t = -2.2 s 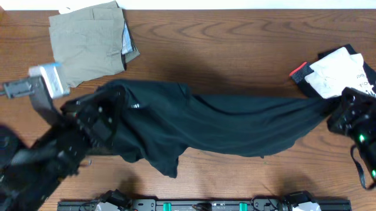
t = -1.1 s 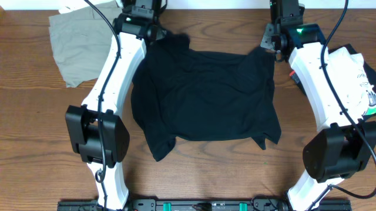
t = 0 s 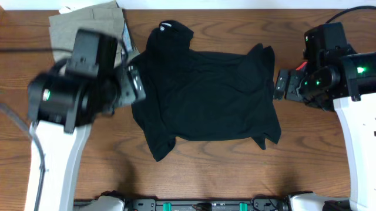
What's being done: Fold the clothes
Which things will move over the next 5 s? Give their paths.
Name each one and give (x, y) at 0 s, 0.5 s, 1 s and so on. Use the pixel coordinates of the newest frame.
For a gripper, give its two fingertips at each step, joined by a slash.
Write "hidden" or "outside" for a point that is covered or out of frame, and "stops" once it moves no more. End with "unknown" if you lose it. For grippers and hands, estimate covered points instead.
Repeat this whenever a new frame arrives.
robot's left gripper: (102, 101)/(137, 90) (122, 139)/(153, 130) (139, 158)/(165, 147) (146, 156)/(166, 147) (148, 158)/(167, 150) (158, 152)/(161, 151) stops
robot's right gripper: (278, 93)/(315, 101) (269, 105)/(307, 109) (262, 112)/(297, 116) (256, 122)/(287, 128) (254, 122)/(285, 129) (252, 125)/(281, 131) (249, 134)/(266, 139) (251, 136)/(271, 141) (254, 133)/(277, 142) (253, 137)/(270, 143) (252, 140)/(273, 148)

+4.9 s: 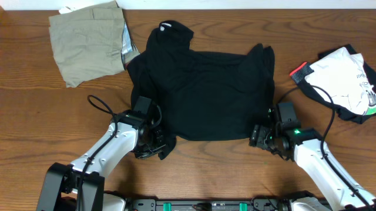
black t-shirt: (201, 93) (201, 93) (201, 93) (201, 93) (201, 93) (202, 93) (204, 94) (207, 99) (211, 107) (215, 110) (218, 111)
robot's left gripper: (159, 151)/(161, 150) (159, 151)/(161, 150) (159, 151)/(161, 150) (159, 151)/(161, 150) (160, 151)/(161, 150) (161, 151)/(162, 150) (158, 144)/(159, 144) (144, 145)/(144, 145) (146, 163)/(147, 163) (142, 168)/(151, 164) (139, 150)/(162, 141)
robot's right gripper: (252, 138)/(273, 145) (255, 135)/(274, 142) (256, 133)/(272, 140) (262, 133)/(268, 135) (263, 135)/(263, 135) (265, 140)/(265, 140) (286, 139)/(286, 139) (300, 132)/(300, 132) (308, 139)/(308, 139) (315, 140)/(322, 145) (304, 133)/(330, 151)

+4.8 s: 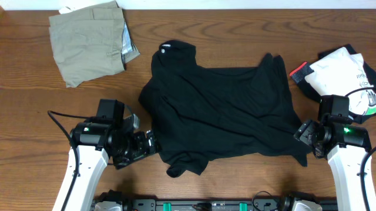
black t-shirt: (218, 111) (218, 111) (218, 111) (218, 111) (218, 111) (218, 111) (218, 111) (218, 111) (218, 111) (217, 112) (207, 116)
robot's left gripper: (137, 159)/(161, 150) (145, 147)/(168, 138) (151, 145)/(169, 138) (153, 143)/(169, 137) (153, 142)/(169, 136) (154, 145)/(169, 138) (155, 143)/(167, 138) (156, 143)/(166, 139) (160, 141)/(163, 140) (153, 140)/(153, 140) (127, 145)/(127, 144)
robot's right gripper: (306, 134)/(331, 151) (300, 131)/(327, 150) (298, 130)/(326, 150) (298, 130)/(326, 150) (298, 130)/(326, 150) (298, 130)/(326, 149) (298, 130)/(326, 150) (298, 130)/(326, 149) (298, 130)/(326, 149) (298, 129)/(326, 148) (299, 126)/(326, 146)

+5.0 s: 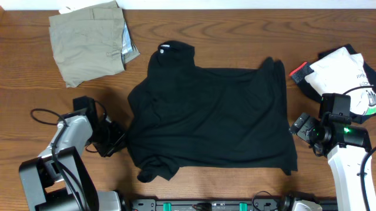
black t-shirt: (207, 116) (202, 118) stops
robot's left gripper: (127, 145)/(127, 144) (122, 152)/(122, 152) (107, 147)/(117, 139) (103, 161)/(122, 143) (113, 170)/(131, 152) (115, 177)/(131, 160) (111, 159)/(132, 139) (109, 165)/(133, 144) (124, 171)/(145, 146) (137, 176)/(154, 149) (140, 183)/(154, 156)
robot's right gripper: (299, 126)/(326, 146) (299, 126)/(326, 145) (299, 124)/(326, 143) (294, 127)/(320, 146) (283, 137)/(310, 155) (278, 133)/(303, 151) (275, 128)/(299, 145) (275, 125)/(298, 143) stops

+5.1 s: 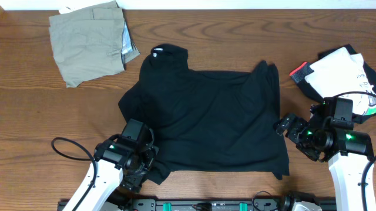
black t-shirt: (200, 120) (200, 120) (200, 120) (200, 120) (200, 120) (200, 120) (200, 120) (200, 120) (200, 116) (200, 111) (200, 105)
robot's left gripper: (140, 184)/(154, 157) (144, 179)/(154, 162) (146, 177)/(154, 161) (146, 176)/(154, 160) (146, 175)/(155, 159) (146, 175)/(155, 159) (147, 173)/(154, 160) (151, 174)/(151, 173) (147, 157)/(147, 156) (145, 132)/(145, 131) (139, 120)/(140, 120)
robot's right gripper: (275, 125)/(298, 143) (279, 131)/(299, 148) (277, 145)/(296, 165) (278, 156)/(296, 178) (275, 155)/(292, 177) (273, 159)/(285, 177) (277, 166)/(278, 167) (280, 168)/(280, 168) (283, 158)/(283, 158) (285, 143)/(285, 143) (284, 129)/(284, 130)

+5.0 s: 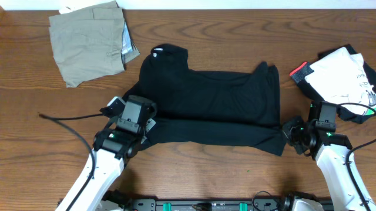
robot's left gripper: (139, 120)/(140, 120) (138, 122)/(139, 121) (122, 130)/(144, 111) (119, 131)/(144, 114) (133, 147)/(157, 134) (150, 140)/(153, 139) (152, 143)/(153, 142) (140, 147)/(141, 147) (137, 149)/(137, 149) (130, 141)/(137, 137) (121, 137)/(142, 126)
robot's right gripper: (284, 129)/(284, 130) (270, 113)/(271, 114) (271, 111)/(281, 122) (277, 102)/(300, 120) (260, 134)/(271, 141) (258, 134)/(260, 136) (258, 141)/(258, 141) (263, 142)/(263, 142) (268, 145)/(268, 145) (282, 153)/(282, 153) (280, 121)/(301, 140)

